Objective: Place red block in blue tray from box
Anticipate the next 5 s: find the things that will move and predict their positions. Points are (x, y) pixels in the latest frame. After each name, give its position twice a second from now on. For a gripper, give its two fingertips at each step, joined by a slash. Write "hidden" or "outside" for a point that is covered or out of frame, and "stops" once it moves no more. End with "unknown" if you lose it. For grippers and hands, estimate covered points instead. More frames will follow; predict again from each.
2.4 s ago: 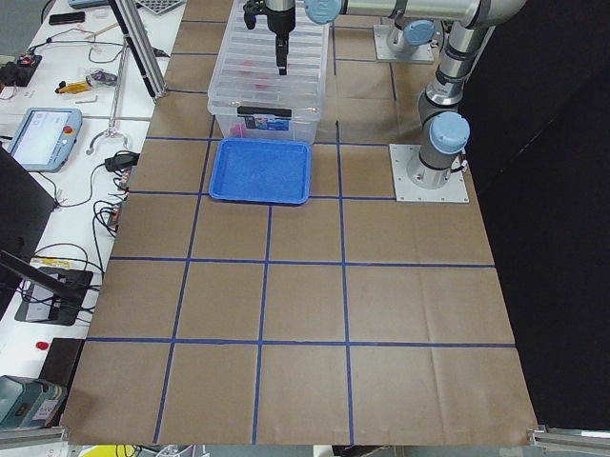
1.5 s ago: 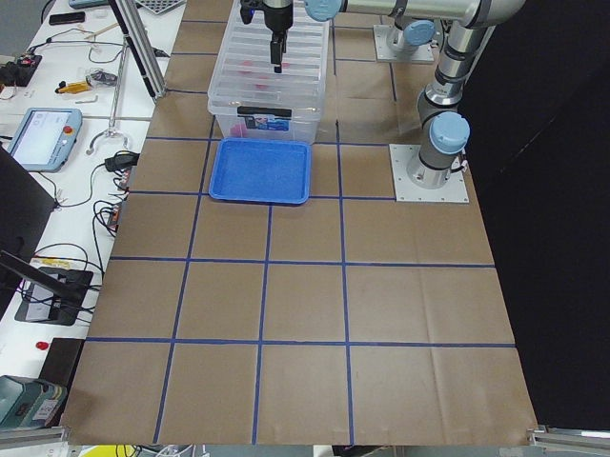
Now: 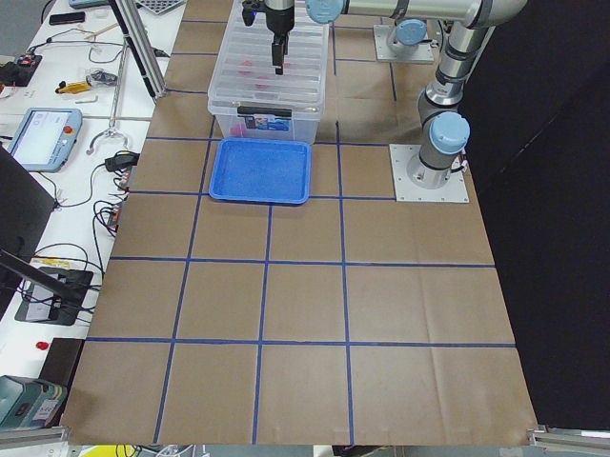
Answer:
clear plastic box lid: (273, 50) (273, 50) (273, 49) (273, 49) (273, 45) (273, 42) (274, 39) (275, 35) (276, 31) stops
robot's right gripper: outside (287, 2)/outside (291, 2)/outside (292, 3)/outside outside outside outside outside outside outside outside

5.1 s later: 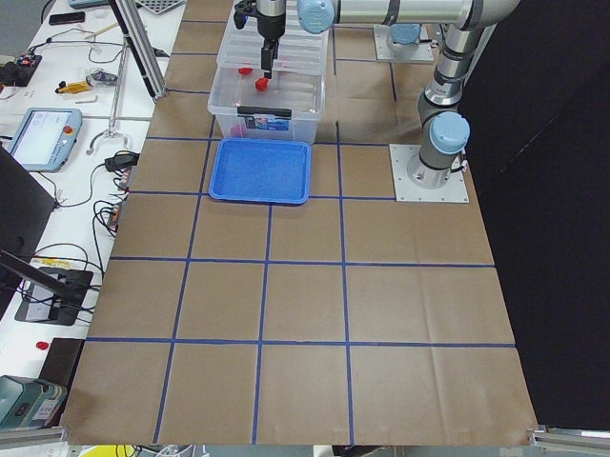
robot's left gripper: (268, 78)/(274, 60) (267, 80)/(280, 63) (264, 78)/(284, 65) (272, 79)/(293, 67) (277, 89)/(300, 81) (272, 89)/(297, 87) (259, 94)/(282, 95) (260, 104)/(282, 104) (263, 115)/(284, 114) (263, 120)/(284, 119) (266, 123)/(281, 122)

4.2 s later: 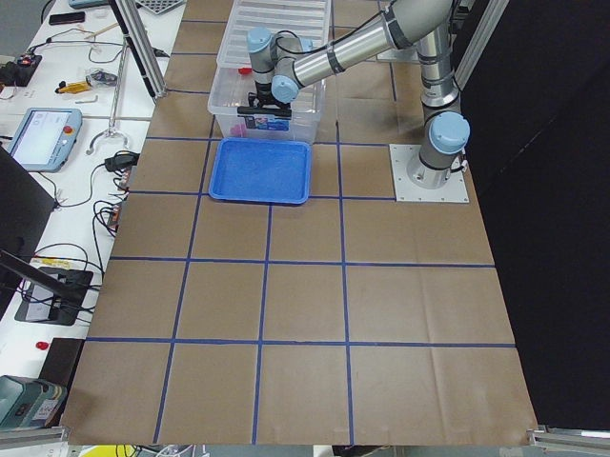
red block: hidden hidden hidden (267, 103) (267, 84) (263, 87) (258, 105) (251, 127) (250, 144) (255, 157) (258, 167)
robot's left gripper: (263, 118)/(284, 117) (264, 121)/(283, 120) (269, 123)/(278, 122) (264, 111)/(273, 111) (264, 87)/(274, 87) (256, 87)/(267, 87) (253, 107)/(263, 106) (247, 131)/(257, 131) (246, 149)/(256, 148) (252, 162)/(262, 162) (255, 168)/(264, 168)

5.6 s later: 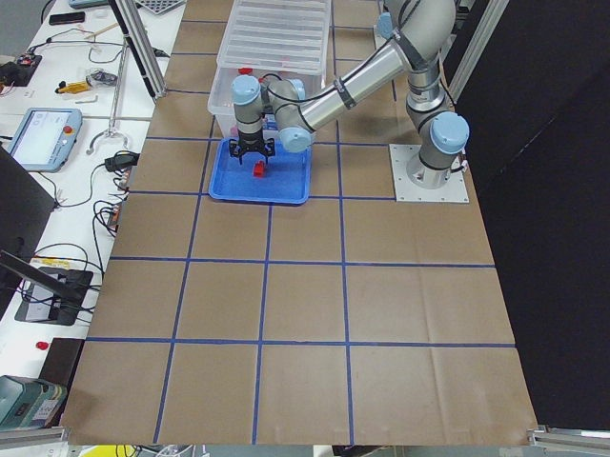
clear plastic box lid: (276, 29) (276, 33) (275, 37) (274, 41) (274, 44) (274, 46) (273, 48) stops
robot's left gripper: (243, 162)/(267, 161) (233, 137)/(257, 133) (228, 95)/(253, 87) (236, 67)/(257, 55) (255, 61)/(268, 43) (272, 57)/(278, 37) (290, 63)/(294, 43) (288, 64)/(293, 44) stops
robot's right gripper: outside outside outside outside outside outside (294, 2)/outside (293, 4)/outside (291, 1)/outside outside outside

